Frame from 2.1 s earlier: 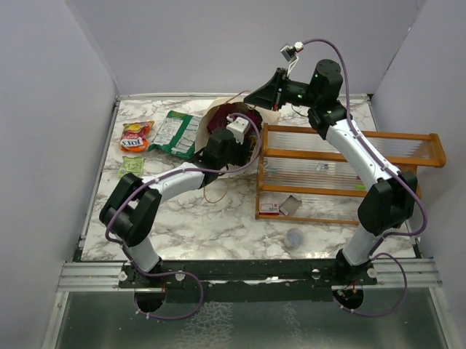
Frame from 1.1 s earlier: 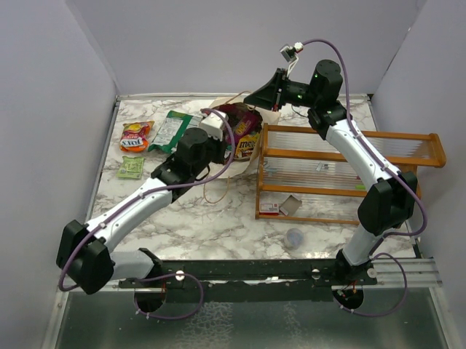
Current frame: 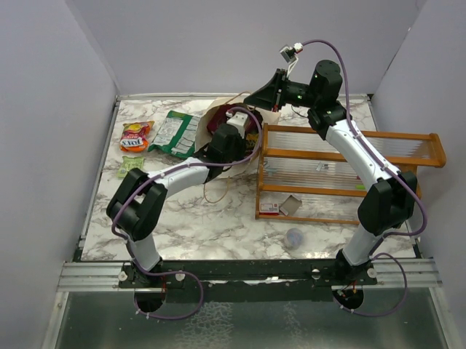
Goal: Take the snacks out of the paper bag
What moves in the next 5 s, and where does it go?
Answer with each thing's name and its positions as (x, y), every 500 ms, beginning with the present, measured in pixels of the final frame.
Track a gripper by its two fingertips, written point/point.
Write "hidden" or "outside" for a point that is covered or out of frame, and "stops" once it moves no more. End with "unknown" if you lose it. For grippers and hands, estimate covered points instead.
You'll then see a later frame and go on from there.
yellow candy packet: (248, 143) (206, 140) (158, 137) (146, 138) hidden hidden (144, 182) stops
robot's left gripper: (241, 145)/(245, 146) (224, 144)/(228, 145) (162, 150)/(167, 149) (145, 158)/(149, 156) (134, 182)/(138, 179) (130, 203)/(134, 201) (147, 189)/(149, 184) (130, 190)/(144, 169) (173, 144)/(195, 140) (221, 153)/(238, 161) (221, 157)/(236, 163)

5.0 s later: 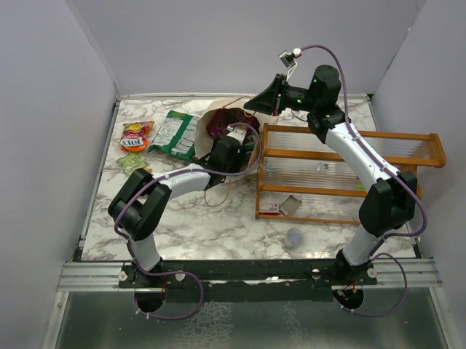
red chip bag: hidden (242, 145) (236, 149) (216, 145) (185, 131) (183, 118) (186, 106) (183, 119) (176, 123) stops
teal snack packet: (244, 142) hidden hidden hidden (237, 149) stops
robot's left gripper: (221, 157)/(236, 163) (226, 155)/(226, 156) (220, 145)/(221, 145) (203, 128)/(204, 128) (159, 111)/(159, 111) (139, 95)/(139, 95) (170, 90)/(170, 90) (159, 127)/(161, 127) (150, 137)/(153, 137) (141, 132)/(159, 124) (174, 151)/(191, 148)

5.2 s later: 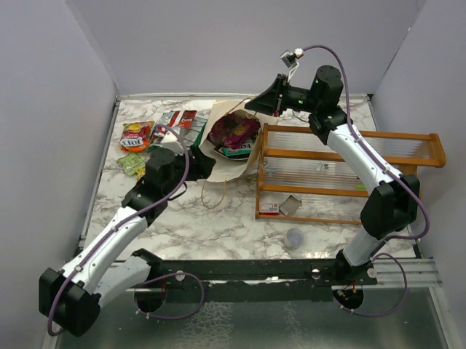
brown potato chip bag: hidden hidden hidden hidden hidden hidden hidden (234, 150) (229, 146) (220, 133) (201, 112)
robot's left gripper: (199, 160)/(214, 159) (219, 167)/(224, 165) (228, 162)/(233, 160) (228, 162)/(234, 159) (226, 161)/(232, 157) (229, 162)/(233, 159) (232, 156)/(232, 155) (231, 143)/(231, 143) (226, 141)/(227, 141) (230, 97)/(231, 97) (216, 88)/(217, 88)
robot's right gripper: (246, 105)/(246, 105) (246, 105)/(246, 105) (246, 105)/(246, 105) (246, 105)/(246, 105) (246, 105)/(246, 105) (246, 105)/(246, 104) (246, 105)/(246, 104) (247, 106)/(247, 106) (247, 103)/(247, 103) (248, 98)/(248, 98) (265, 86)/(265, 86)

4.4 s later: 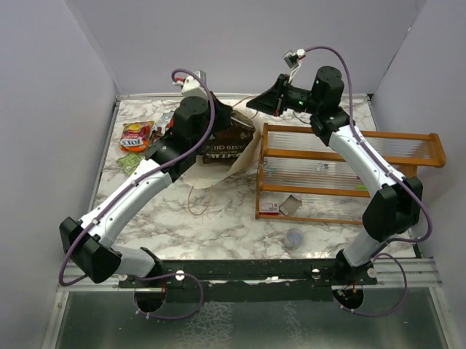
paper bag: (228, 145) (231, 140) (234, 135) (235, 134) (236, 134) (238, 137) (239, 141) (238, 146) (238, 147) (239, 147) (246, 142)
brown potato chip bag: (225, 138) (206, 117) (187, 96) (175, 68) (173, 77) (177, 111) (179, 134) (179, 133) (176, 131) stops
purple snack pouch: hidden hidden (224, 145) (224, 144) (228, 145) (235, 148) (239, 151) (238, 153) (238, 153) (239, 153) (242, 150)
teal snack packet: hidden hidden (234, 132) (235, 132) (237, 133) (241, 136) (244, 139) (243, 143) (242, 143) (242, 143) (245, 138)
robot's left gripper: (230, 108)/(230, 108) (225, 92)/(225, 92) (193, 58)/(193, 58) (170, 21)/(170, 21) (171, 48)/(172, 47) (170, 130)/(171, 130) (163, 152)/(165, 151) (164, 142)/(183, 134) (200, 151)/(220, 155) (213, 158)/(234, 163) (220, 138)/(233, 140)
robot's right gripper: (248, 103)/(248, 103) (260, 89)/(260, 89) (263, 87)/(263, 87) (263, 88)/(263, 88) (265, 87)/(265, 87) (266, 86)/(267, 86) (260, 90)/(260, 90) (238, 112)/(238, 112) (234, 106)/(234, 106) (234, 105)/(234, 104) (257, 86)/(257, 86)

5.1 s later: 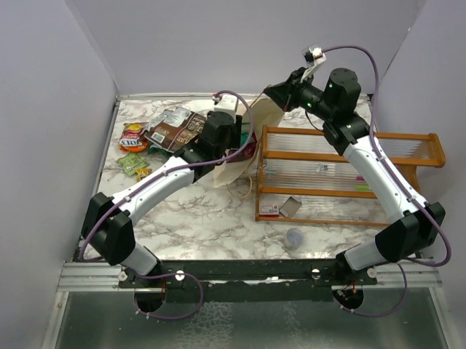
paper bag: (248, 141) (252, 134) (249, 138) (242, 147) (244, 143) (245, 139) (249, 130) (256, 118) (260, 118) (265, 119) (261, 126)
purple snack pouch: (242, 149) (245, 142) (245, 138) (243, 138) (239, 140) (235, 142) (238, 137) (242, 130) (251, 122) (261, 114) (259, 122)
teal snack packet: (246, 137) (258, 130) (259, 129) (250, 133) (245, 135) (240, 137) (245, 131) (250, 124) hidden hidden hidden
robot's left gripper: (224, 129)/(237, 131) (232, 102)/(245, 105) (206, 120)/(226, 124) (196, 138)/(221, 143) (202, 147)/(225, 152) (206, 149)/(228, 157) (206, 148)/(227, 156) (195, 141)/(219, 148) (190, 141)/(215, 147) (189, 141)/(214, 147) (191, 145)/(216, 151)
robot's right gripper: (265, 89)/(265, 89) (278, 88)/(279, 88) (249, 99)/(250, 98) (232, 112)/(232, 111) (218, 104)/(218, 104) (223, 131)/(223, 131) (237, 87)/(237, 86) (278, 42)/(278, 42) (289, 28)/(290, 28) (242, 74)/(242, 74) (250, 105)/(250, 105)

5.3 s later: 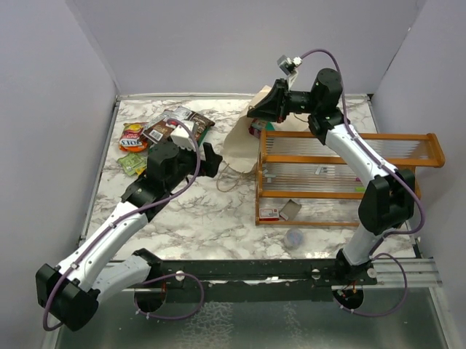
paper bag: (258, 131) (260, 133) (262, 135) (263, 134) (264, 134) (265, 134) (265, 134) (266, 134) (257, 135) (244, 148) (235, 159)
purple snack pouch: (257, 129) (256, 132) (254, 134) hidden hidden hidden hidden (260, 136) hidden hidden (230, 158)
teal snack packet: (264, 127) hidden hidden hidden hidden hidden hidden hidden hidden hidden (237, 148)
robot's left gripper: (200, 152)/(222, 157) (227, 169)/(236, 170) (239, 152)/(244, 151) (251, 142)/(257, 139) (250, 143)/(263, 136) (255, 136)/(266, 128) (256, 132)/(256, 132) (230, 129)/(230, 129) (207, 147)/(219, 145) (189, 161)/(210, 157) (189, 192)/(210, 184)
robot's right gripper: (246, 115)/(246, 114) (241, 117)/(241, 117) (242, 120)/(242, 119) (244, 121)/(244, 121) (245, 120)/(245, 120) (246, 119)/(246, 119) (248, 120)/(248, 120) (237, 96)/(237, 95) (224, 82)/(224, 81) (239, 112)/(239, 111) (241, 114)/(240, 114)

